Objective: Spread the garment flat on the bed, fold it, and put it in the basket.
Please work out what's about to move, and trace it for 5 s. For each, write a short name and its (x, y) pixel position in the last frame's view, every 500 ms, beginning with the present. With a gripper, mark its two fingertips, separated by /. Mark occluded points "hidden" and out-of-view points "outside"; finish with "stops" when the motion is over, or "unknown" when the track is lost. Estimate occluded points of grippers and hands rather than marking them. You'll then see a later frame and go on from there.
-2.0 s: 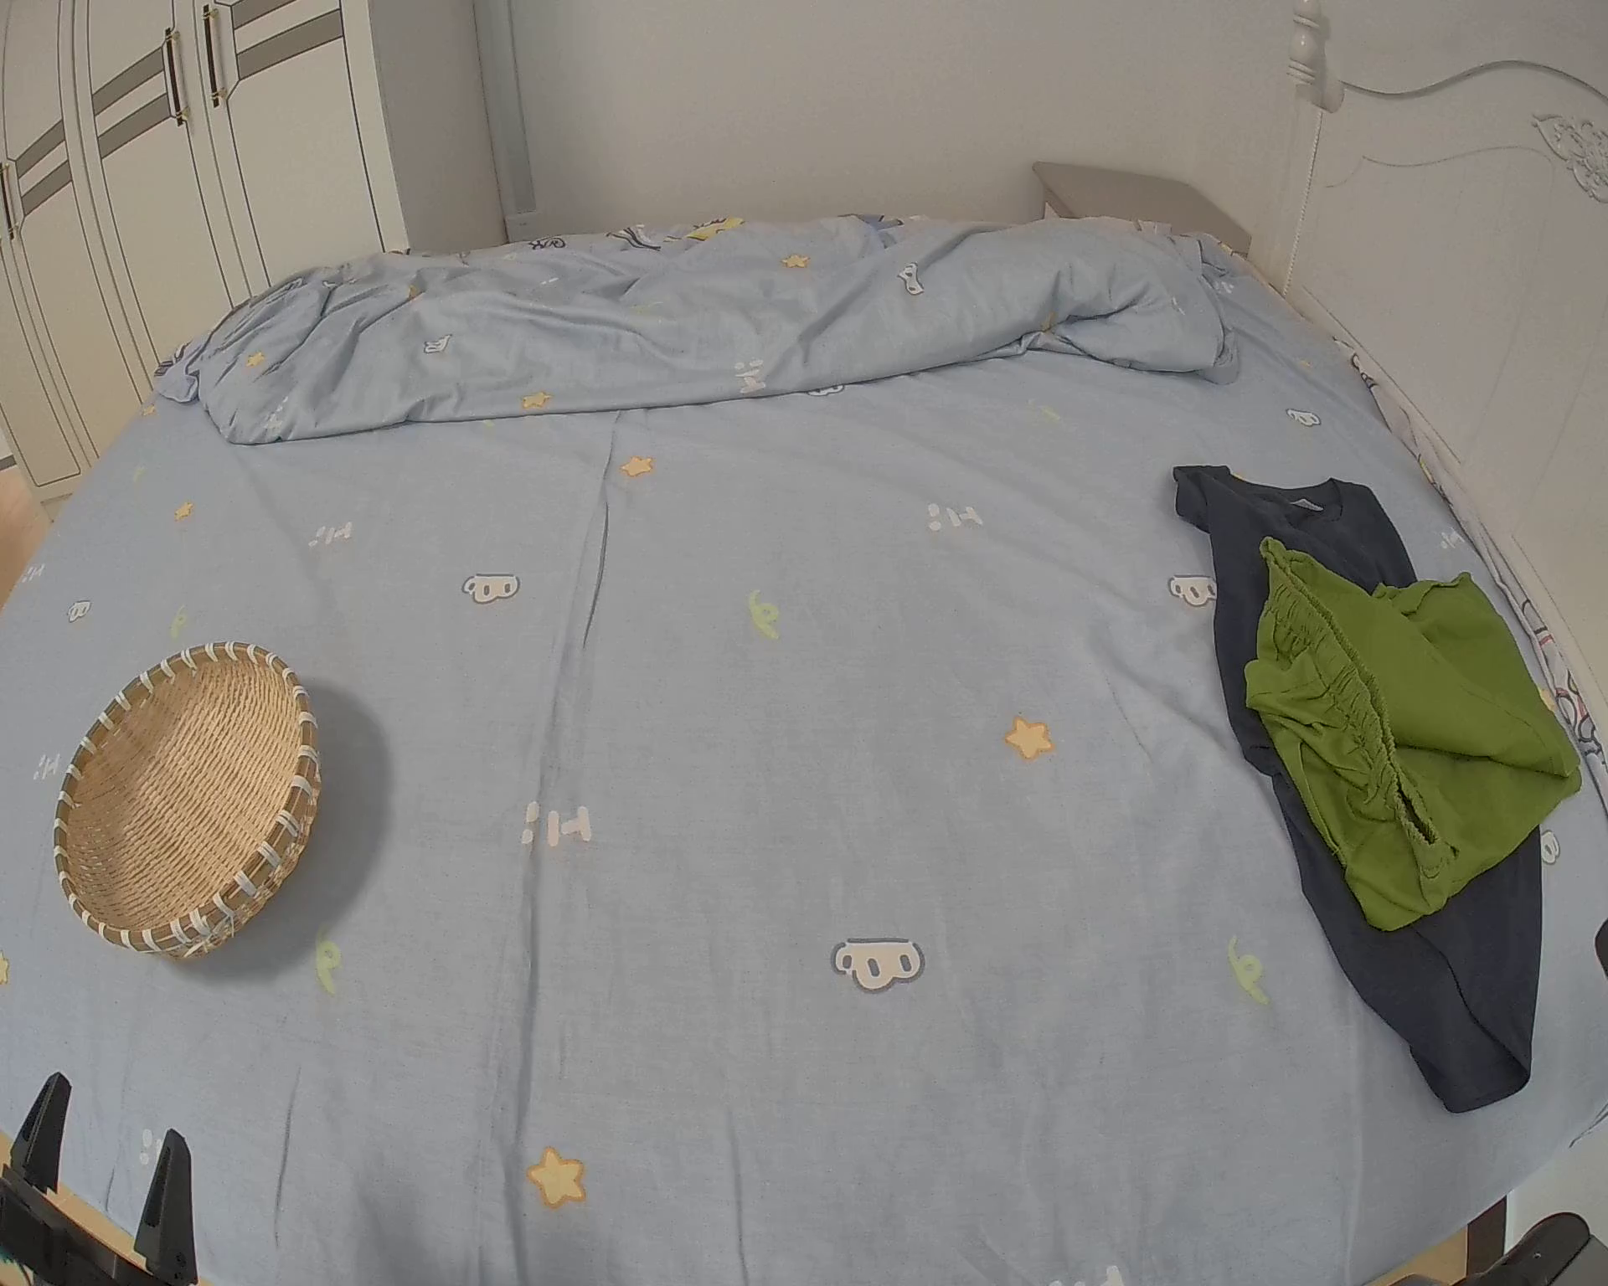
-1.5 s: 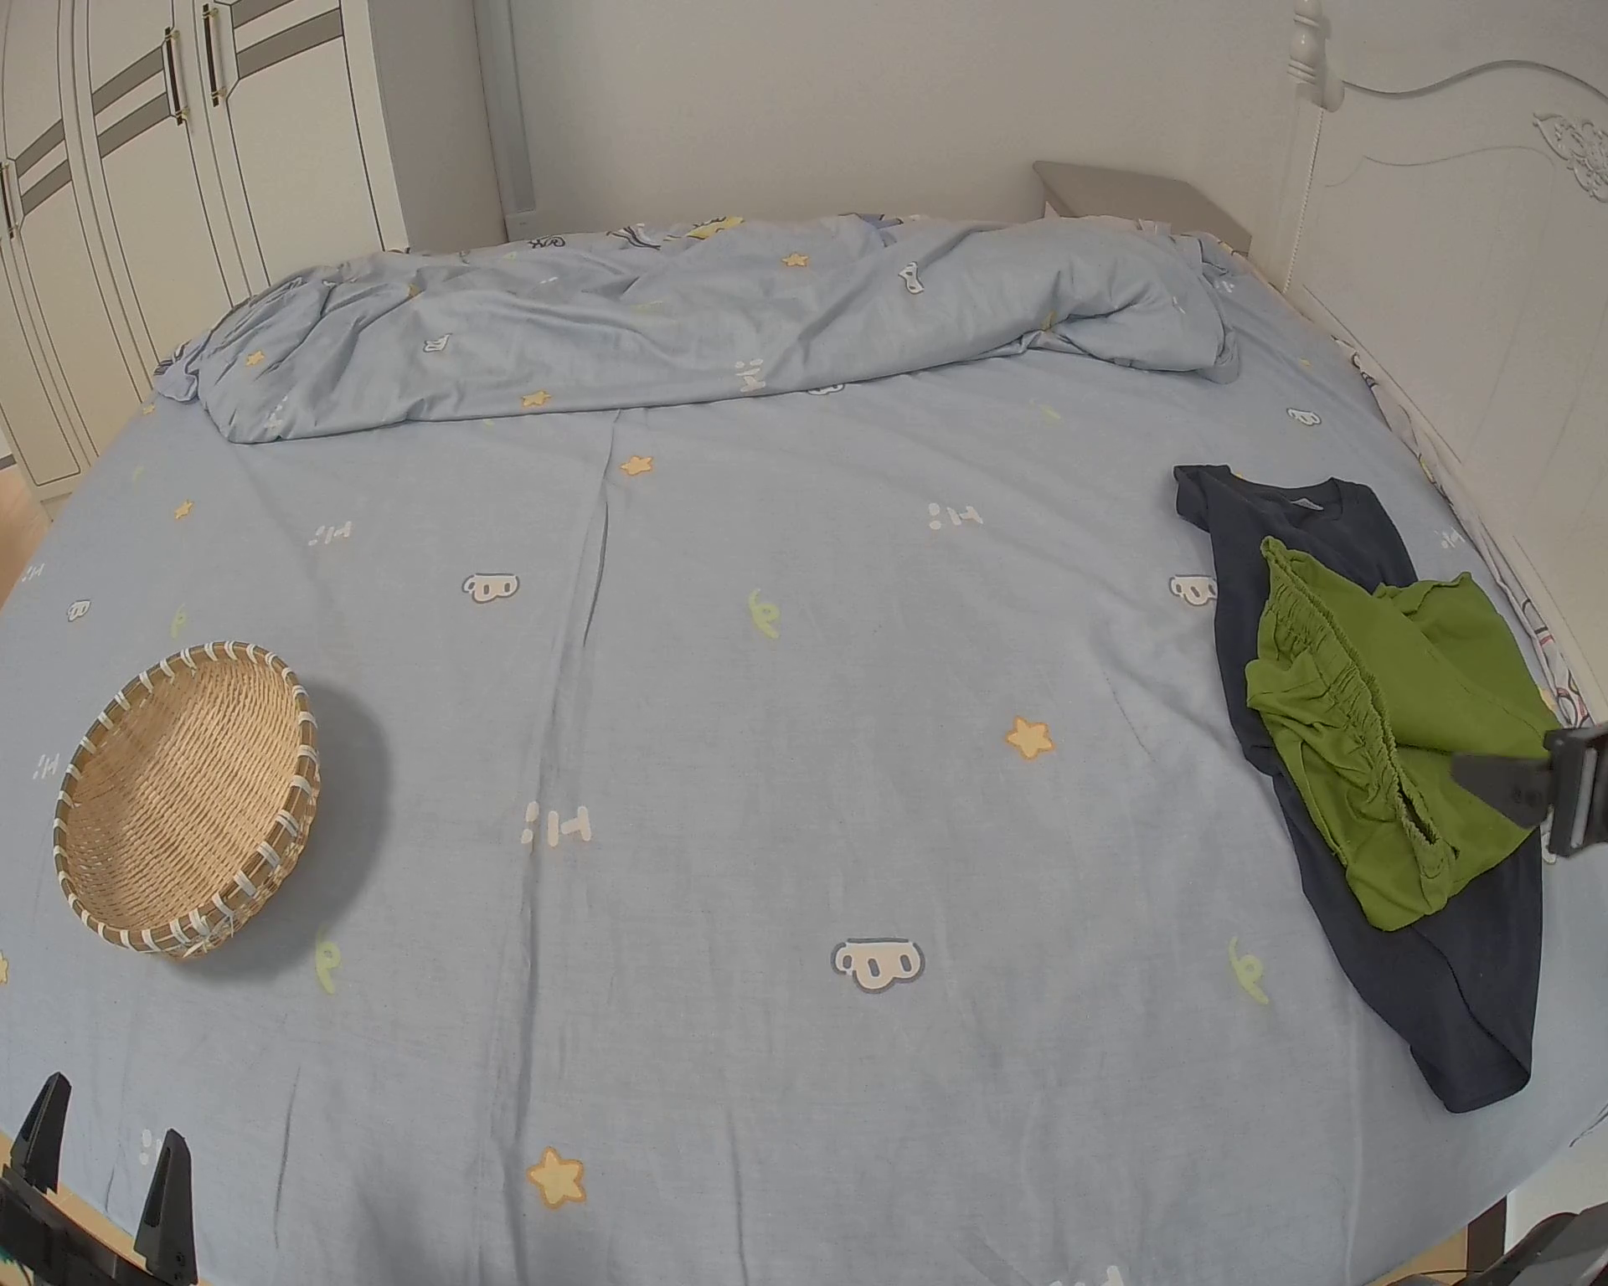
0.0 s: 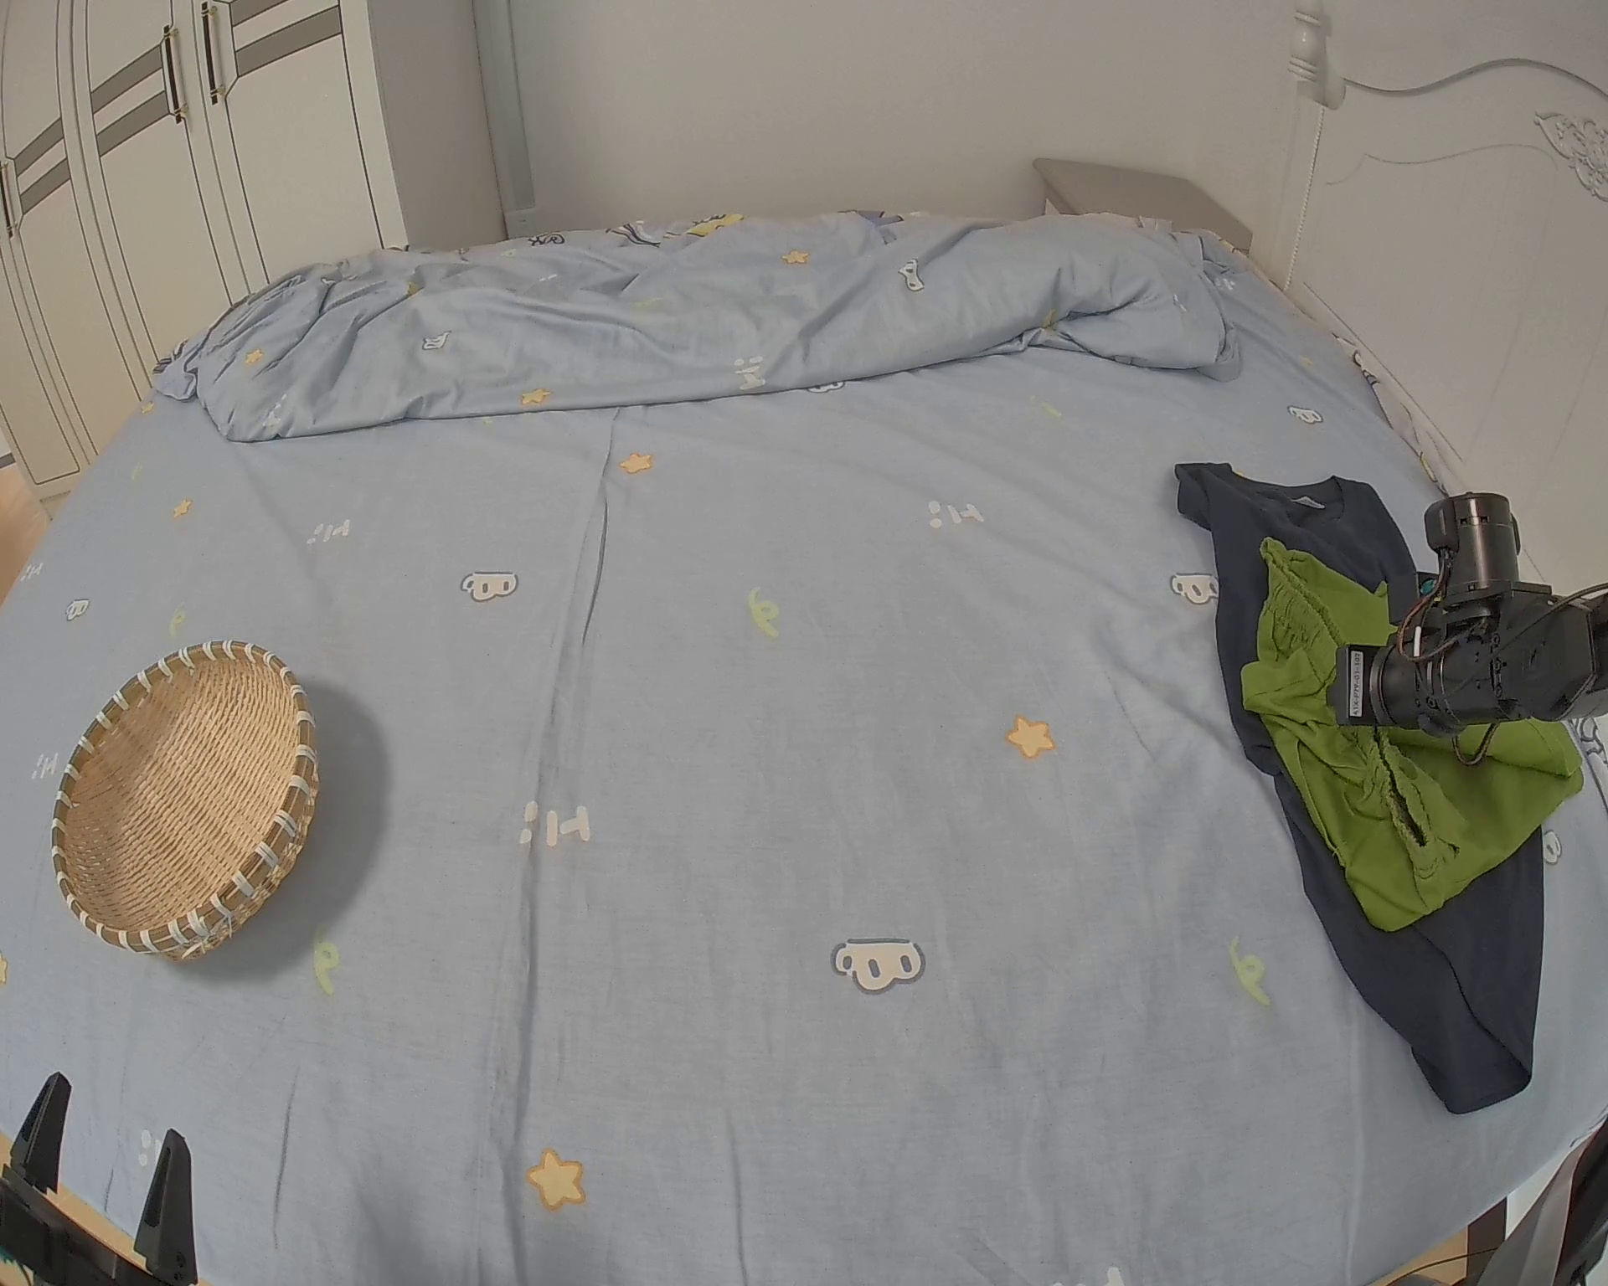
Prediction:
green shorts: (1397, 726) (1365, 769) (1304, 814) (1130, 868) (950, 923) (880, 940) stops
robot's left gripper: (64, 1071)/(177, 1131) (64, 1071)/(176, 1130) (64, 1071)/(176, 1131) (64, 1071)/(177, 1131) (64, 1071)/(176, 1130) (64, 1071)/(176, 1131) (64, 1071)/(177, 1131) (3, 1019)/(96, 1081) (102, 937)/(156, 1009) (390, 983)/(458, 1003) (494, 1017)/(559, 1029)
robot's right gripper: (1331, 695)/(1341, 695) (1292, 692)/(1304, 692) (1172, 752)/(1186, 747) (888, 645)/(911, 640) (634, 697)/(663, 690) (536, 839)/(726, 779) (803, 857)/(968, 811) (1092, 895)/(1209, 879) (1147, 867)/(1252, 862) (1162, 873)/(1264, 868) (1164, 881)/(1266, 876)

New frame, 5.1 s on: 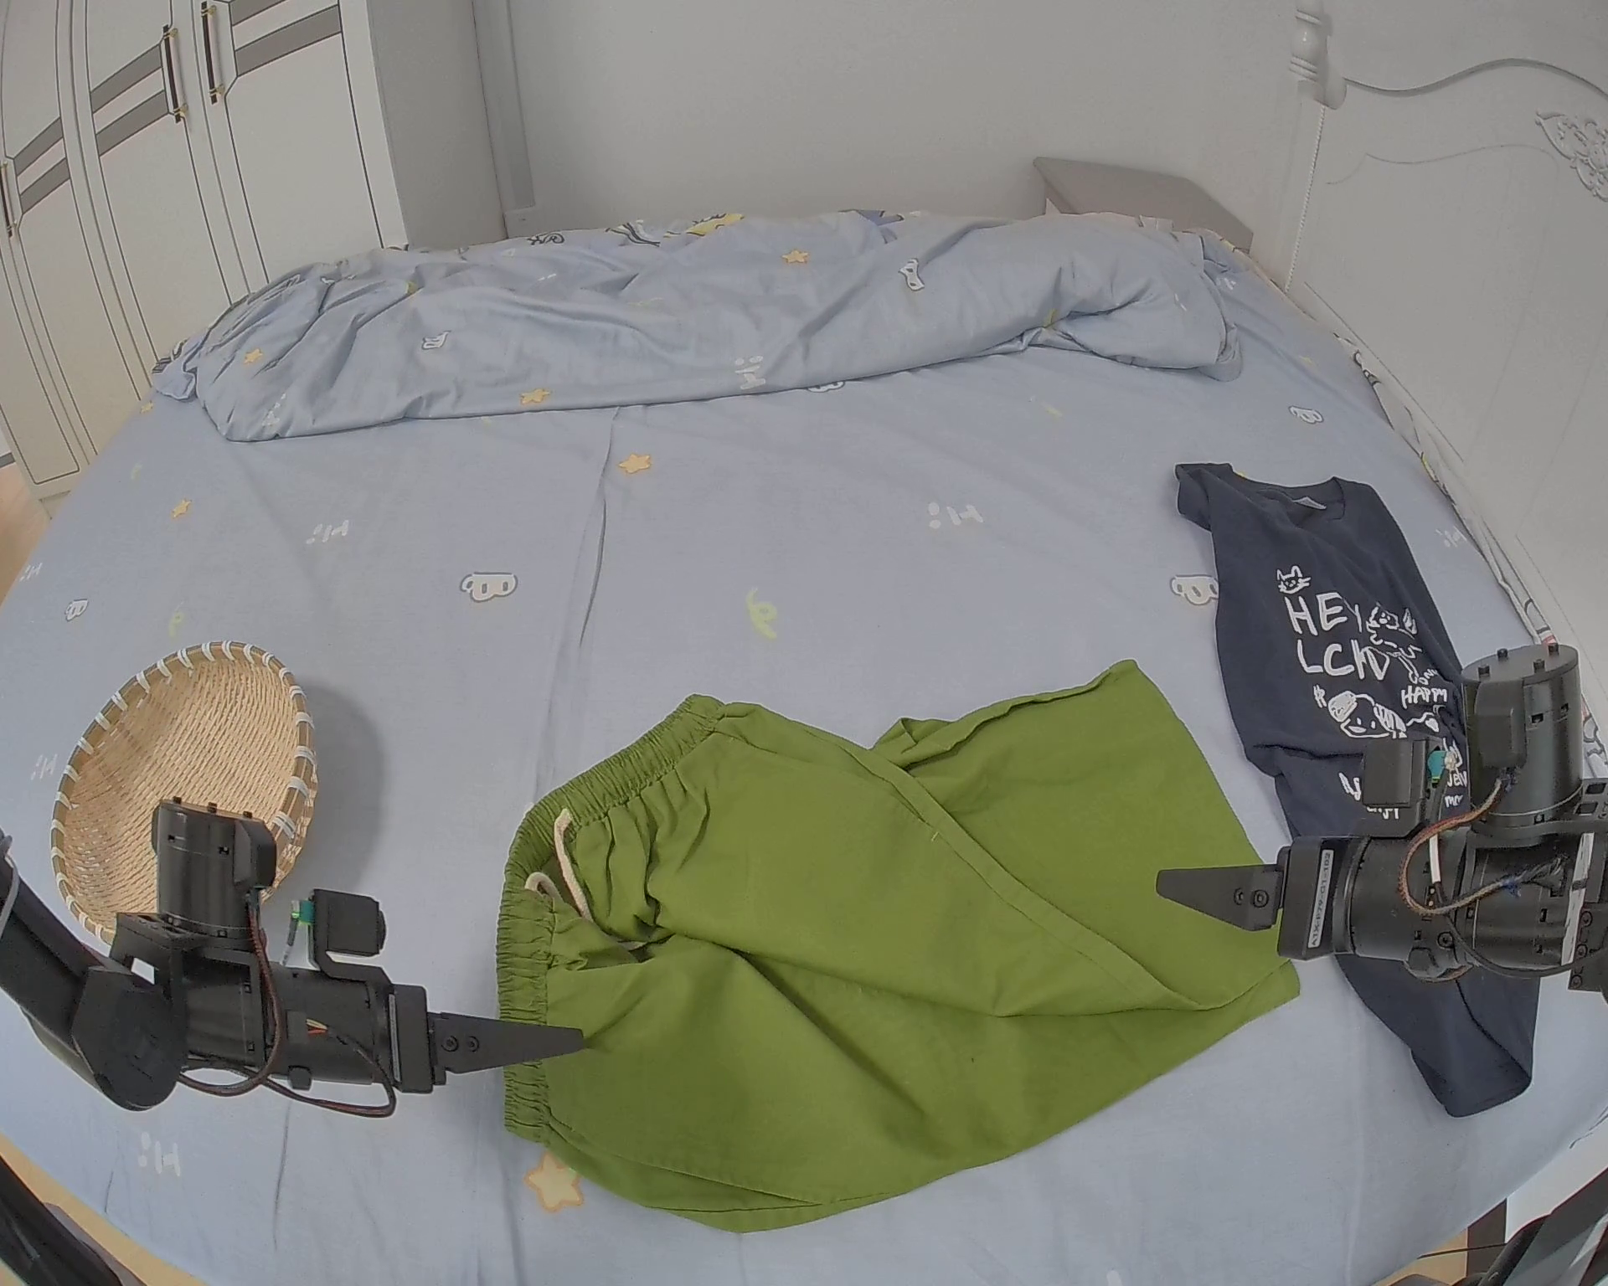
green shorts: (872, 942) (872, 942) (864, 944) (857, 947) (794, 954) (789, 957) (789, 957) (789, 957) (789, 957) (790, 959) (793, 977)
robot's left gripper: (510, 1021)/(575, 1034) (548, 1043)/(616, 1057) (565, 1082)/(596, 1091) (516, 1096)/(523, 1097) (397, 1085)/(403, 1084) (393, 1090)/(399, 1088) (392, 1092)/(398, 1089) (397, 1097)/(403, 1095) (395, 1093)/(400, 1091) (394, 1092)/(399, 1090) (392, 1117)/(398, 1117)
robot's right gripper: (1163, 881)/(1266, 876) (1164, 886)/(1266, 880) (1163, 888)/(1265, 881) (1166, 893)/(1268, 887) (1218, 948)/(1301, 959) (1209, 1029)/(1273, 1038) (1193, 1044)/(1248, 1051) (1155, 1057)/(1212, 1055) (1147, 1062)/(1203, 1055) (1178, 1070)/(1182, 1070) (1189, 1094)/(1193, 1094)

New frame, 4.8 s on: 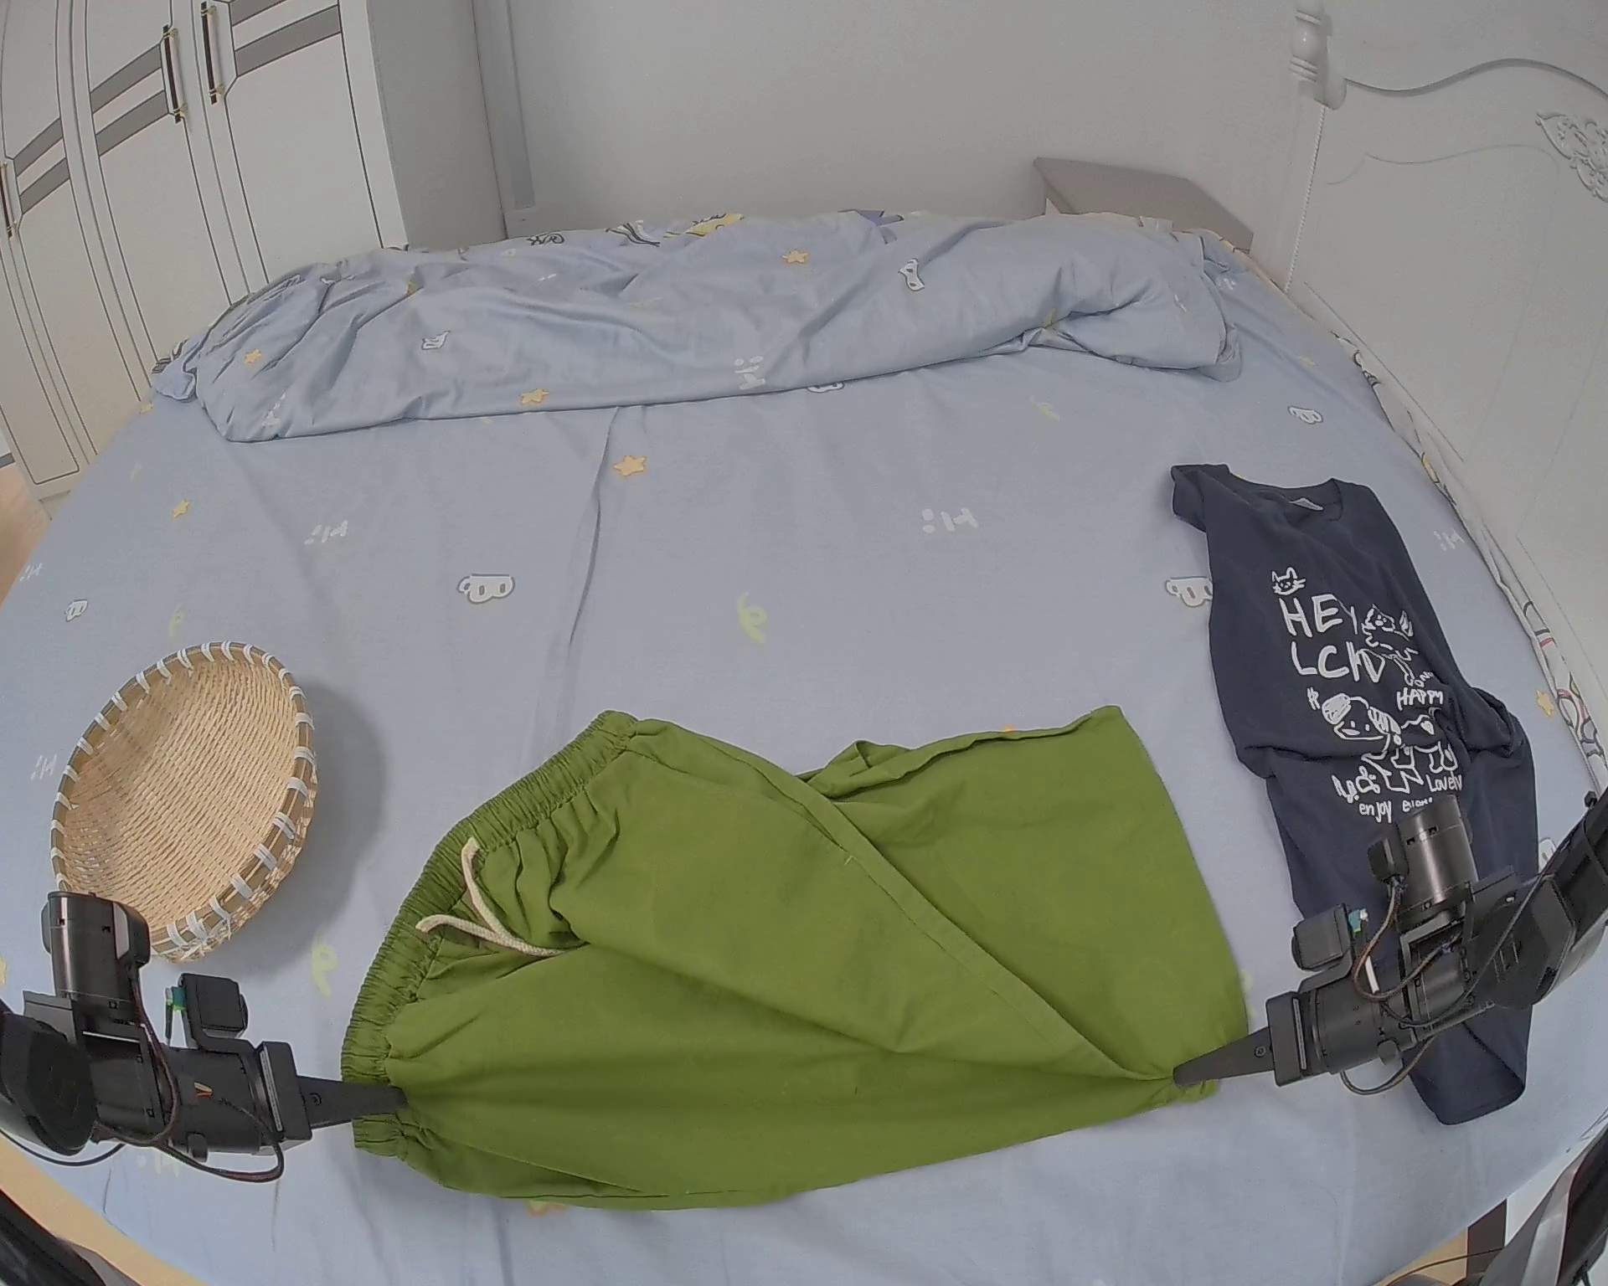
green shorts: (791, 962) (794, 999) (797, 1036) (796, 1067) (784, 1075) stops
robot's left gripper: (393, 1094)/(398, 1092) (380, 1129)/(386, 1128) (382, 1182)/(389, 1183) (357, 1210)/(365, 1212) (342, 1215)/(393, 1230) (285, 1153)/(365, 1167) (258, 890)/(332, 852) (429, 768)/(516, 754) (535, 803)/(626, 802) (542, 832)/(633, 835) (577, 837)/(585, 838)
robot's right gripper: (1180, 1077)/(1184, 1076) (1241, 1120)/(1247, 1118) (1258, 1185)/(1263, 1182) (1228, 1180)/(1233, 1178) (1184, 1210)/(1256, 1175) (1199, 1173)/(1273, 1143) (1239, 994)/(1305, 985) (1215, 854)/(1283, 860) (1196, 872)/(1266, 877) (1193, 879)/(1263, 886) (1191, 883)/(1261, 890)

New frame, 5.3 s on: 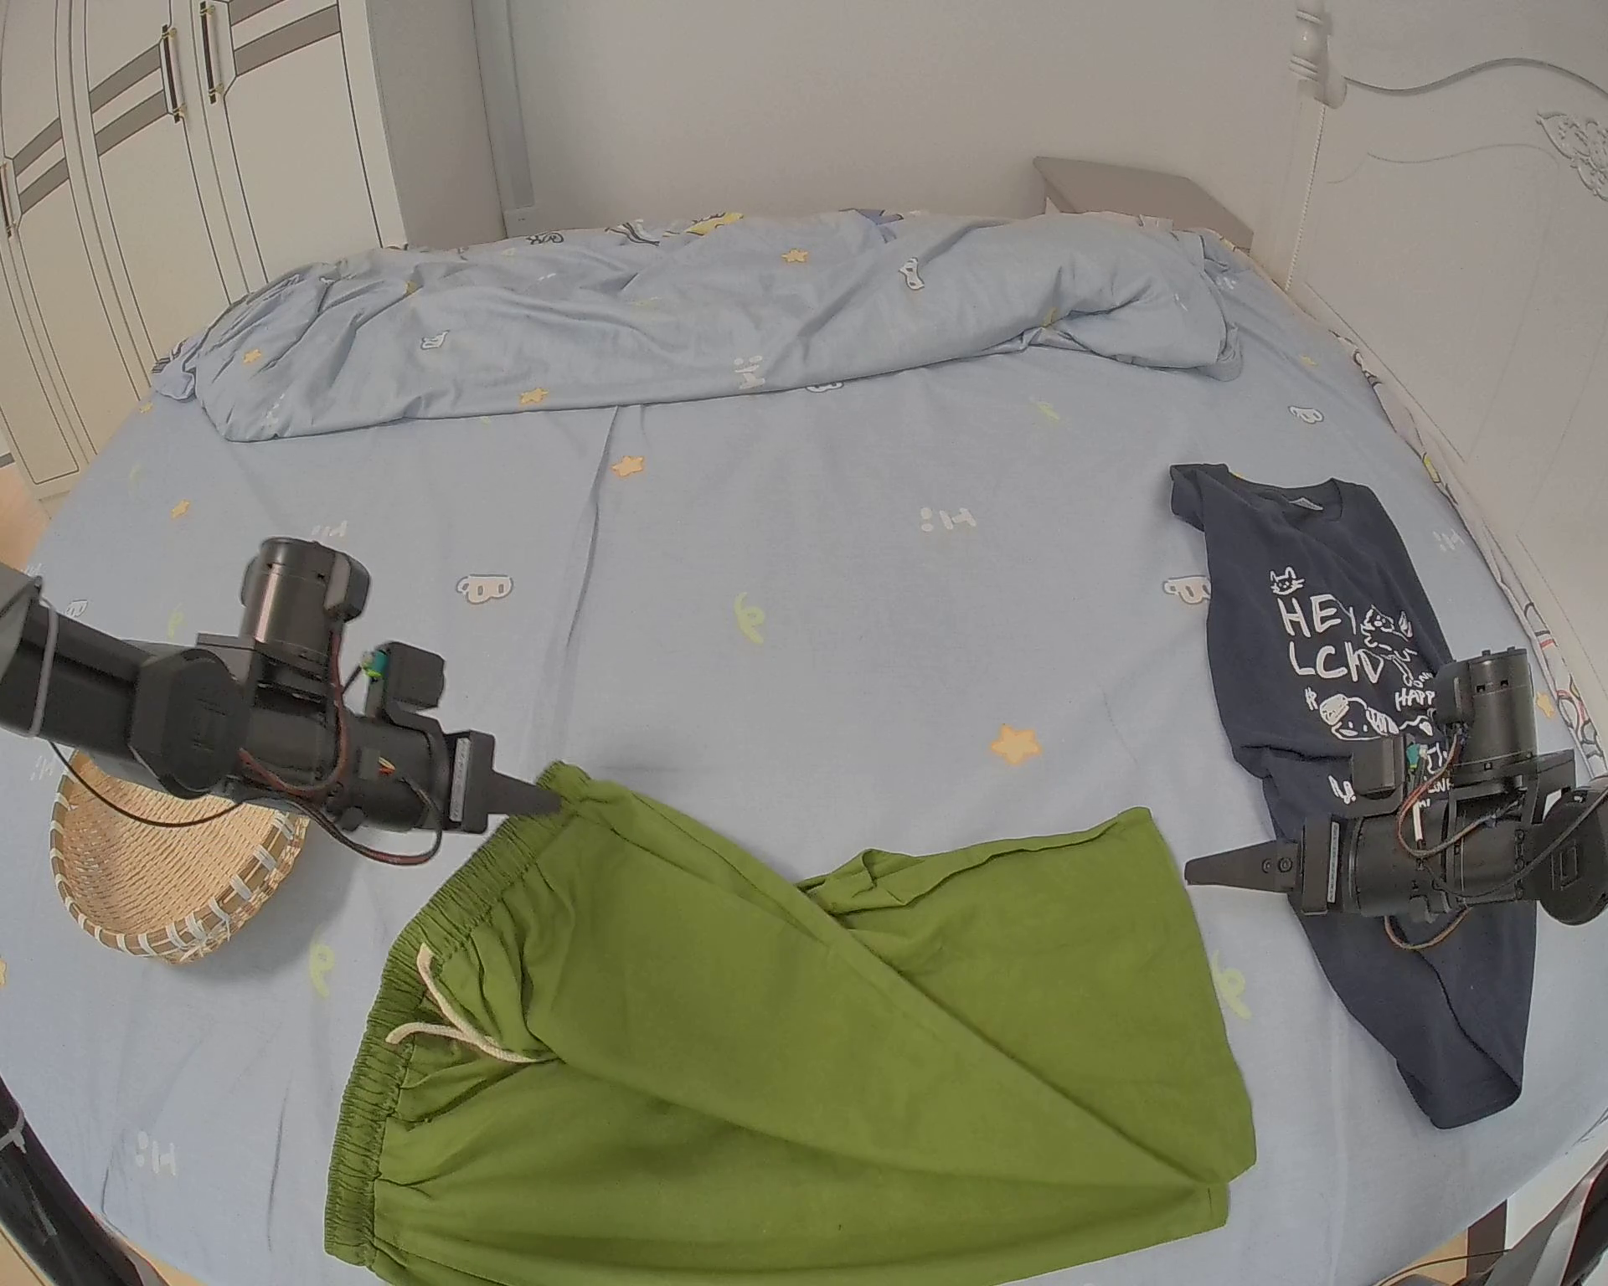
green shorts: (774, 1062) (750, 1037) (749, 1037) (749, 1037) (749, 1037) (758, 997) (775, 929) (780, 899) (776, 894) stops
robot's left gripper: (544, 797)/(553, 797) (437, 721)/(445, 719) (456, 741)/(463, 740) (451, 741)/(459, 740) (455, 747)/(462, 746) (432, 725)/(439, 723) (376, 678)/(383, 676) (364, 658)/(371, 657) (370, 659)/(377, 657) (359, 657)/(366, 656) (336, 659)/(395, 646)
robot's right gripper: (1190, 873)/(1261, 880) (1185, 853)/(1255, 862) (1172, 945)/(1243, 948) (1171, 983)/(1236, 972) (1205, 984)/(1211, 983) (1212, 800)/(1219, 800) (1166, 553)/(1175, 553) (1102, 539)/(1111, 539) (1074, 537)/(1082, 537) (1064, 509)/(1072, 509) (1022, 512)/(1092, 510)

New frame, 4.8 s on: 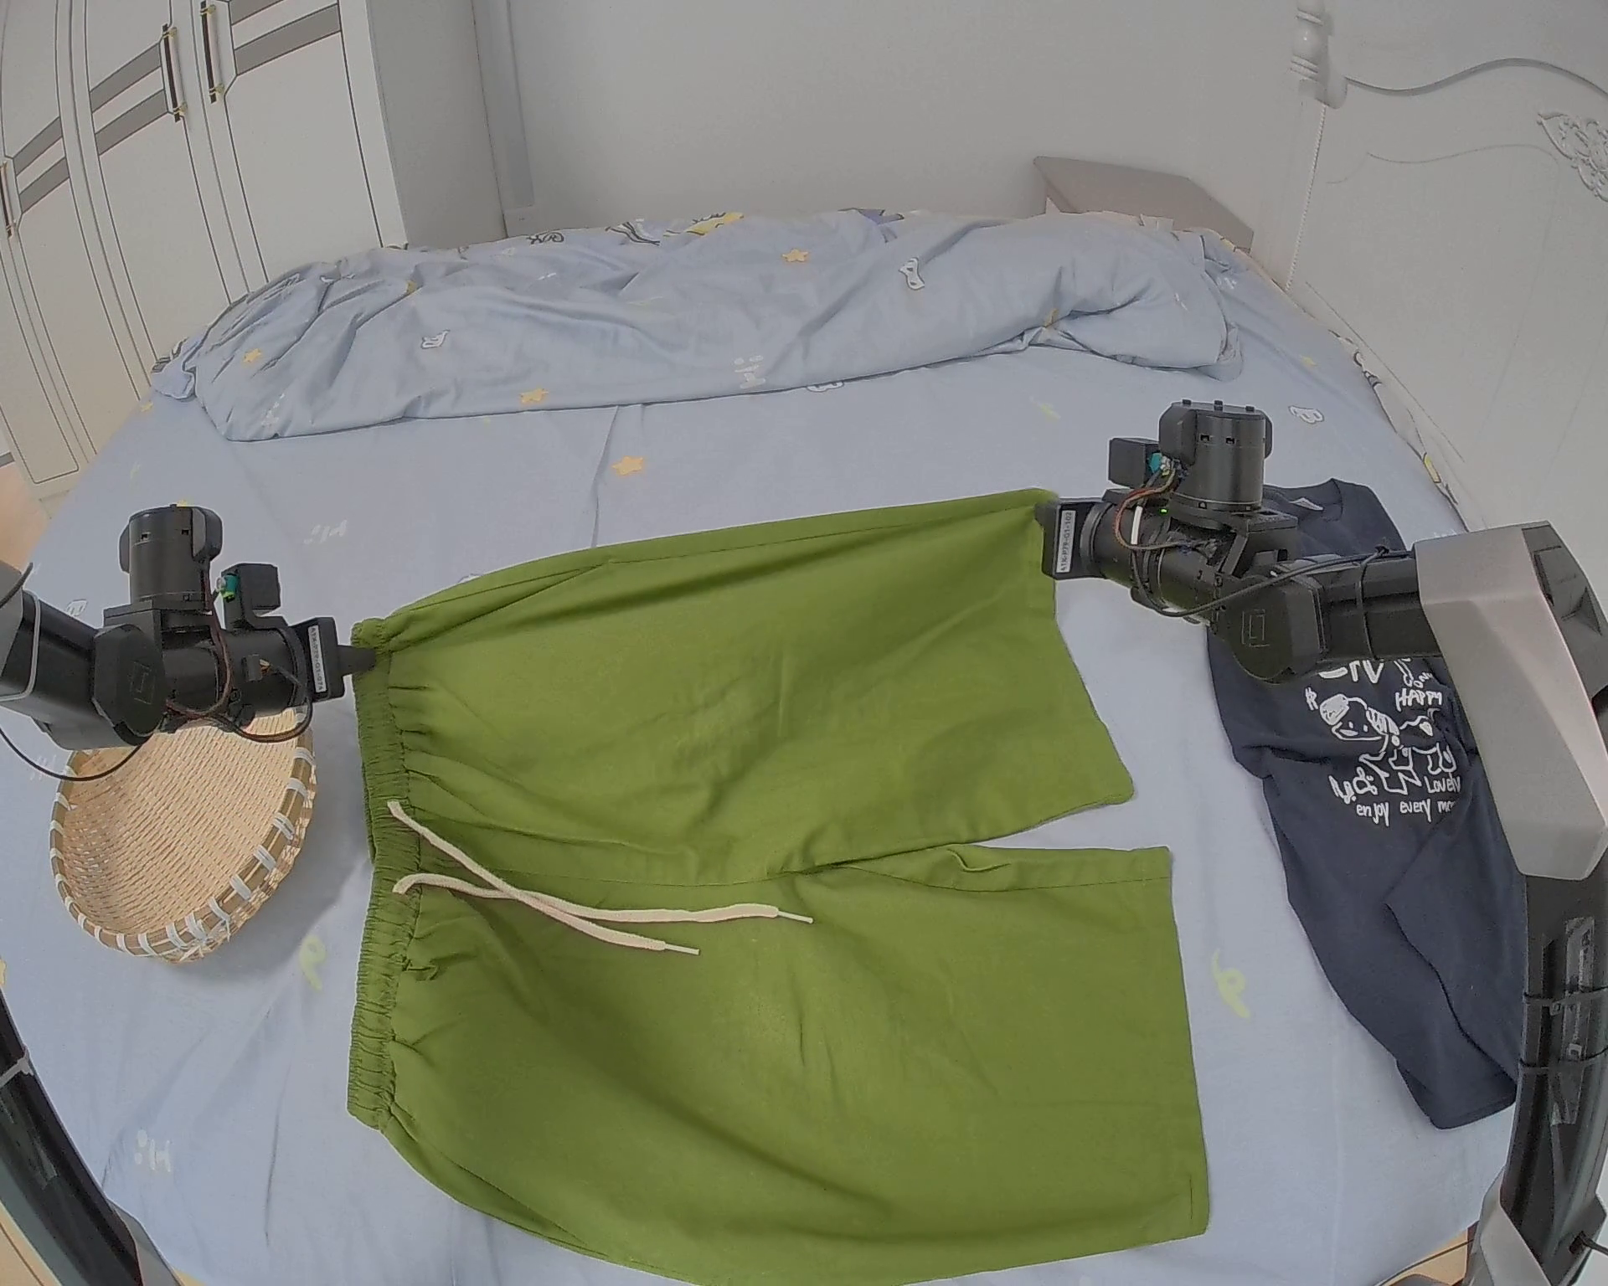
robot's left gripper: (352, 656)/(362, 654) (331, 646)/(414, 630) (330, 667)/(416, 641) (340, 966)/(411, 945) (342, 1116)/(407, 1101) (362, 1130)/(428, 1109) (370, 1102)/(433, 1079) (375, 1093)/(437, 1069) (382, 1098)/(436, 1074) (398, 1090)/(404, 1087) (352, 1095)/(357, 1094)
robot's right gripper: (1058, 509)/(1069, 509) (1010, 516)/(1109, 514) (1049, 567)/(1149, 574) (1140, 746)/(1235, 769) (1197, 803)/(1286, 820) (1206, 800)/(1294, 816) (1206, 803)/(1293, 818) (1205, 805)/(1293, 820) (1206, 805)/(1293, 819) (1206, 805)/(1293, 819) (1201, 853)/(1285, 863)

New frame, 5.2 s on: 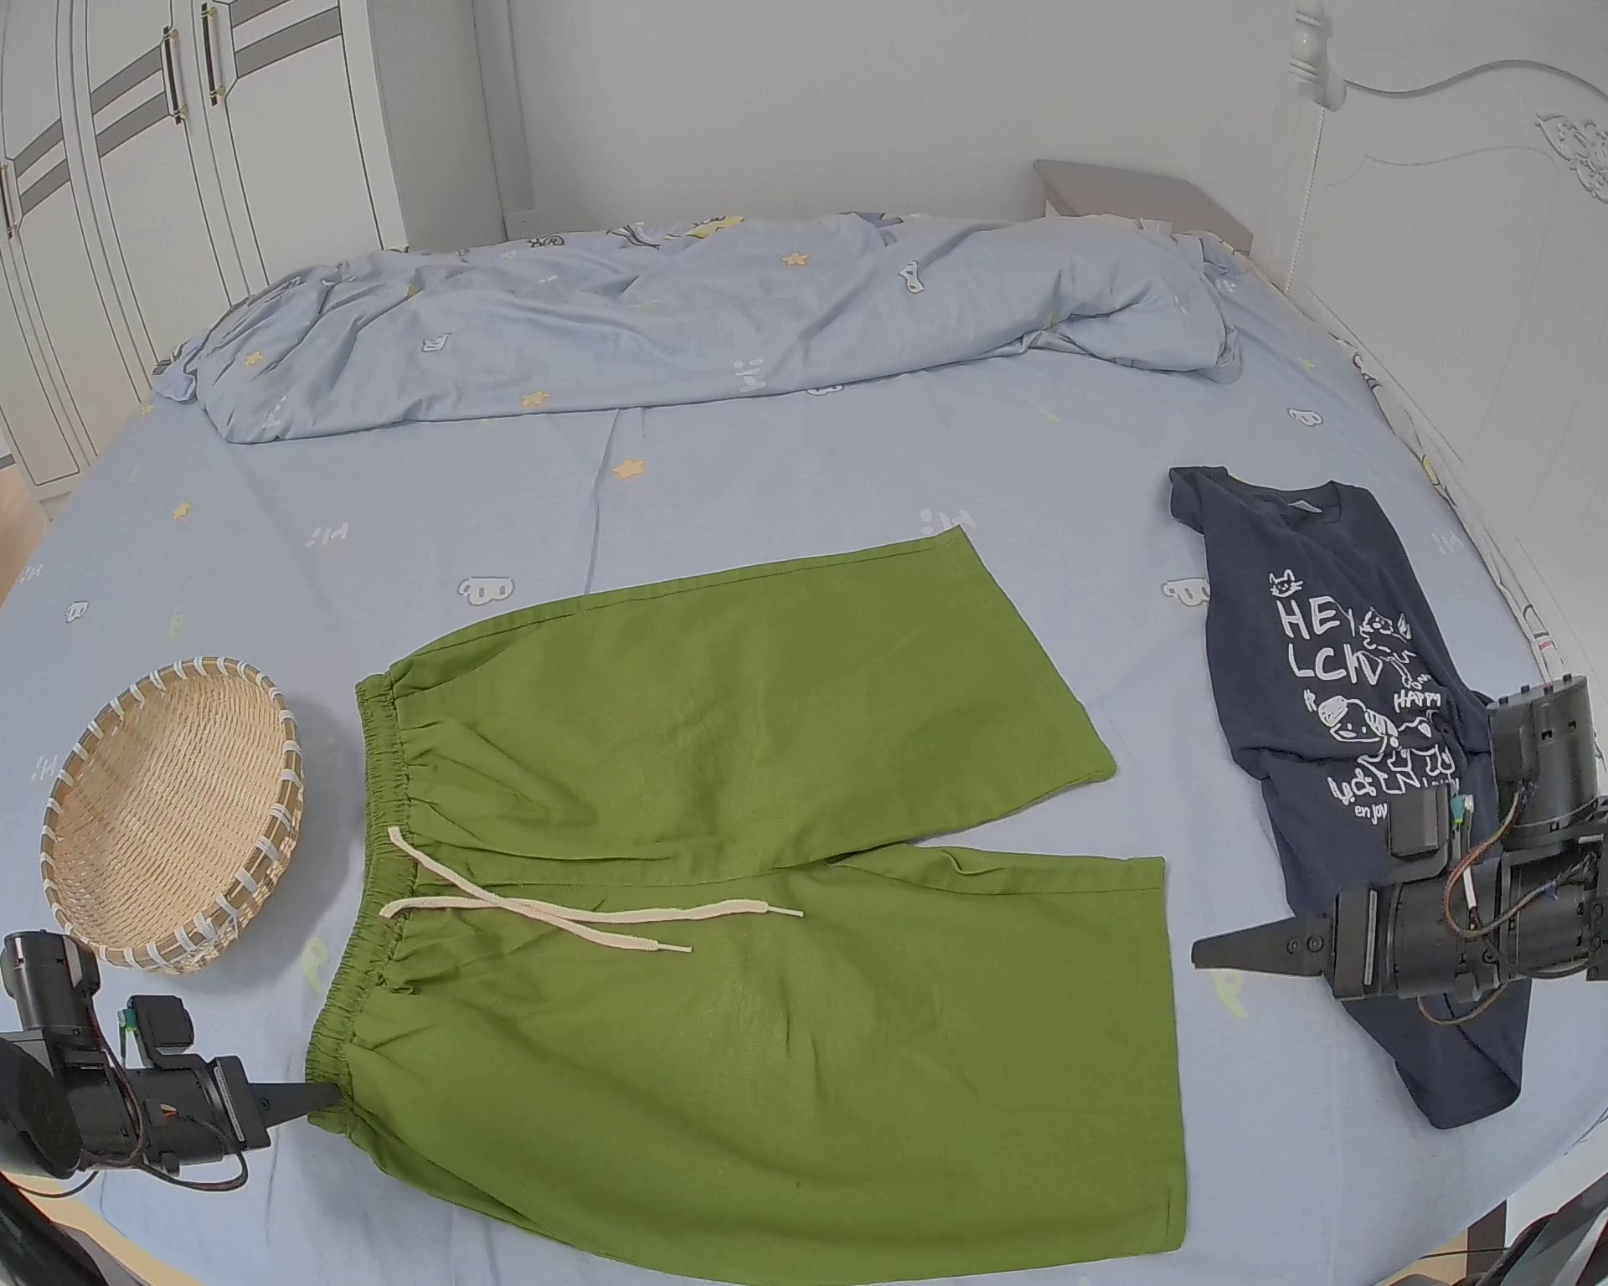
green shorts: (754, 904) (752, 905) (750, 906) (749, 907) (749, 907) (749, 907) (749, 891) (747, 846) (742, 747) (746, 713) (749, 693)
robot's left gripper: (330, 1089)/(335, 1087) (320, 1087)/(325, 1085) (319, 1086)/(324, 1084) (319, 1086)/(324, 1084) (320, 1085)/(325, 1084) (318, 1085)/(324, 1083) (302, 1063)/(307, 1062) (268, 1044)/(273, 1042) (236, 865)/(242, 862) (279, 736)/(284, 730) (316, 689)/(323, 683)
robot's right gripper: (1197, 951)/(1274, 955) (1176, 1156)/(1238, 1138) (1128, 1239)/(1195, 1208) (1094, 1258)/(1162, 1223) (1087, 1253)/(1140, 1221) (1121, 1244)/(1126, 1241) (1155, 1108)/(1162, 1106) (1204, 979)/(1210, 977) (1152, 693)/(1158, 694) (1079, 524)/(1086, 526) (1061, 506)/(1068, 508)

